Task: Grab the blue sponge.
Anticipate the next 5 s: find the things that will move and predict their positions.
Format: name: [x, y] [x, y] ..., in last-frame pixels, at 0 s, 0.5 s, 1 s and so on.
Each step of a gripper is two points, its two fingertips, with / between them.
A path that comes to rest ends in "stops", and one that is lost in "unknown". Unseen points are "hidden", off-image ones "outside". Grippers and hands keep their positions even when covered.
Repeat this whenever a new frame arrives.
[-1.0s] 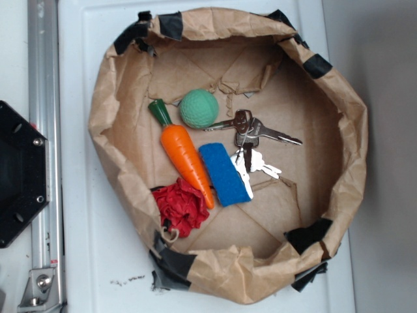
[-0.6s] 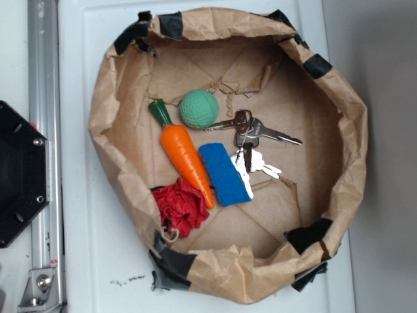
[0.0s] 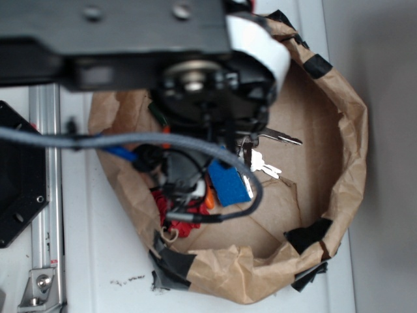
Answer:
blue sponge: [225, 174] [225, 174] hidden hidden [225, 169] [226, 164] [227, 156] [225, 148] [210, 143] [217, 167] [221, 172]
orange toy carrot: [183, 155] [183, 155] hidden hidden [177, 146] [178, 144] [179, 141] [179, 138] [179, 138] hidden [179, 138]
crumpled red paper: [180, 207] [180, 207] [180, 207] [178, 205] [174, 203] stops
black robot gripper: [190, 152]/[206, 85] [211, 171]/[223, 103] [212, 196]/[225, 128] [215, 199]/[227, 139] [220, 187]/[229, 142] [224, 178]/[231, 142] [229, 169]/[234, 140] [232, 162]/[236, 137] [228, 157]/[233, 133] [236, 181]/[239, 155] [242, 185]/[244, 158]

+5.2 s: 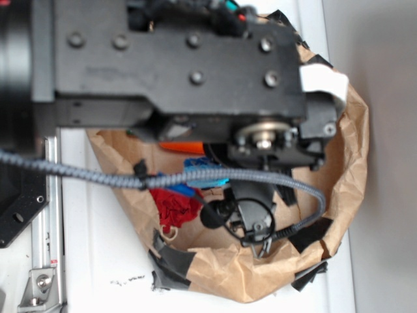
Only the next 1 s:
blue sponge: [223, 173] [223, 166] [224, 158]
black robot gripper: [244, 186]/[246, 160] [245, 179]/[247, 152] [246, 171]/[248, 145]

